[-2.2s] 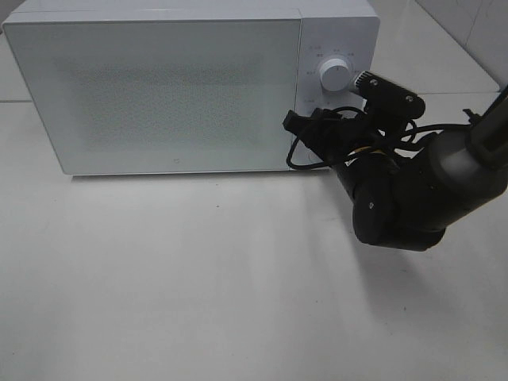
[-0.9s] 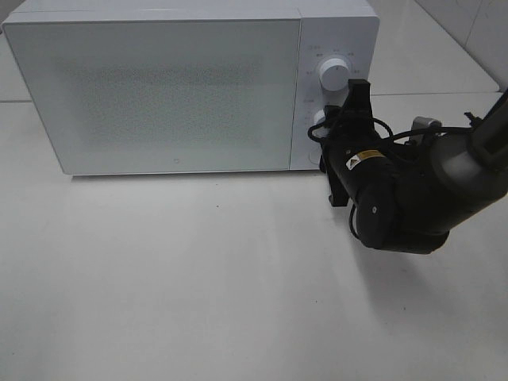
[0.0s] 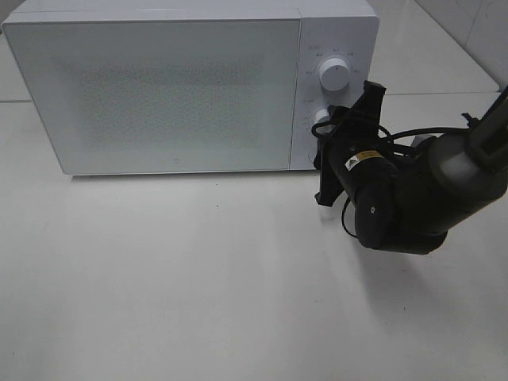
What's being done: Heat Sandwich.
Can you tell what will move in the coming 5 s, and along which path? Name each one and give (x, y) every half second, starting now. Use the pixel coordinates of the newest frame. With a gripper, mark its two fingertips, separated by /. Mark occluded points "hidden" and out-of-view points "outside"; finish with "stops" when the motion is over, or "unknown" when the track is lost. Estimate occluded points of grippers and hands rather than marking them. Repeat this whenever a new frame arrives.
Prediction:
black robot gripper: (333, 113)/(323, 134) (332, 113)/(324, 134) (331, 112)/(325, 135) (334, 98)/(327, 163) (312, 133)/(335, 184) (333, 157)/(341, 203) (354, 181)/(347, 223) outside outside outside outside

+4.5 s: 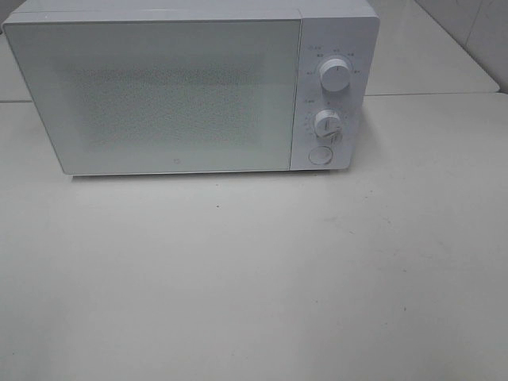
black robot gripper: outside outside outside outside outside (482, 91)/(486, 79) (408, 120)/(412, 107) (343, 152)/(348, 142) (314, 170)/(322, 169) (329, 164)/(334, 170) (339, 169)/(342, 177)

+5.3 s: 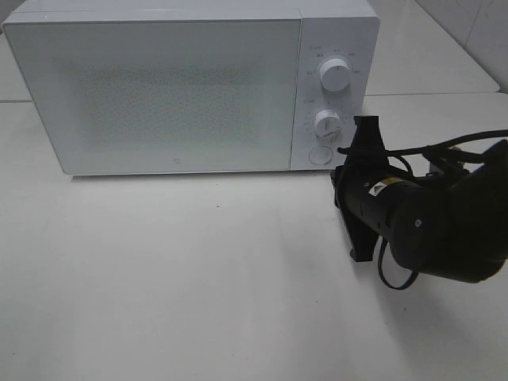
white microwave door: (161, 95) (161, 95) (161, 95) (161, 97) (153, 115) (115, 159) (90, 176) stops
black robot gripper: (334, 172)/(336, 179) (320, 159)/(320, 166) (320, 154)/(320, 160) (320, 153)/(320, 159) (320, 152)/(320, 158) (320, 152)/(320, 158) (320, 152)/(320, 158) (320, 152)/(320, 158) (316, 154)/(317, 160) (309, 171)/(311, 177) (304, 209)/(310, 212)

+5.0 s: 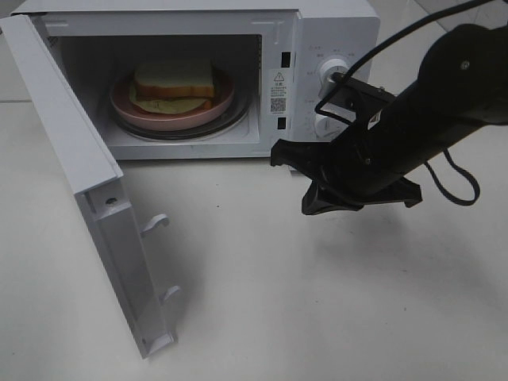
black robot gripper: (304, 209)/(310, 212) (329, 201)/(339, 207) (337, 200)/(345, 200) (333, 195)/(342, 194) (325, 189)/(335, 186) (280, 166)/(293, 162) (239, 156)/(249, 147) (205, 157)/(211, 141) (200, 148)/(203, 126) (201, 137)/(203, 116) (199, 132)/(200, 117)

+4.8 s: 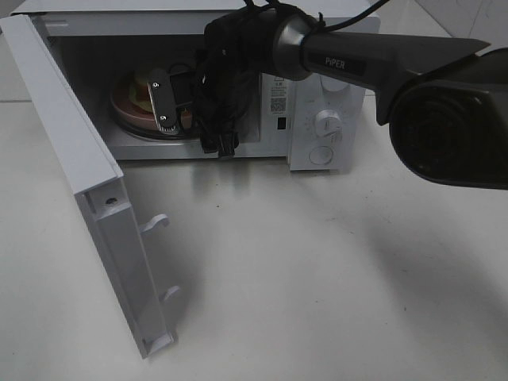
pink plate: (172, 99) (174, 101) (182, 101) (190, 106) (187, 112) (182, 118) (187, 124) (216, 141) (246, 158) (279, 162) (335, 167)
sandwich: (173, 86) (175, 87) (182, 89) (189, 94) (187, 99) (183, 106) (188, 110) (219, 127) (249, 143) (286, 146) (343, 150)
black robot gripper: (200, 133)/(202, 114) (197, 130)/(198, 121) (202, 130)/(202, 123) (211, 134)/(213, 126) (216, 136)/(218, 127) (221, 143)/(223, 134) (233, 147)/(235, 138) (263, 172)/(263, 162) (293, 197)/(291, 186) (334, 218)/(327, 206) (388, 236)/(379, 220)

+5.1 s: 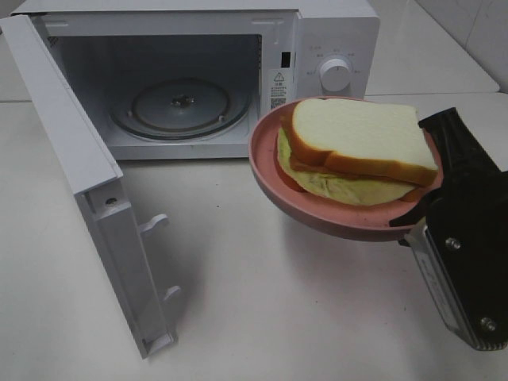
pink plate: (347, 168) (425, 163) (490, 164) (506, 179) hidden (506, 230) (506, 238) stops
sandwich: (356, 151) (430, 147) (488, 144) hidden hidden hidden (506, 227) stops
black robot gripper: (399, 239)/(391, 223) (452, 221)/(449, 207) (502, 213)/(500, 200) (505, 220)/(505, 209) (490, 231)/(492, 220) (475, 241)/(479, 230) (470, 245)/(476, 235) (463, 246)/(476, 235) (450, 245)/(478, 231) (460, 229)/(494, 225) outside

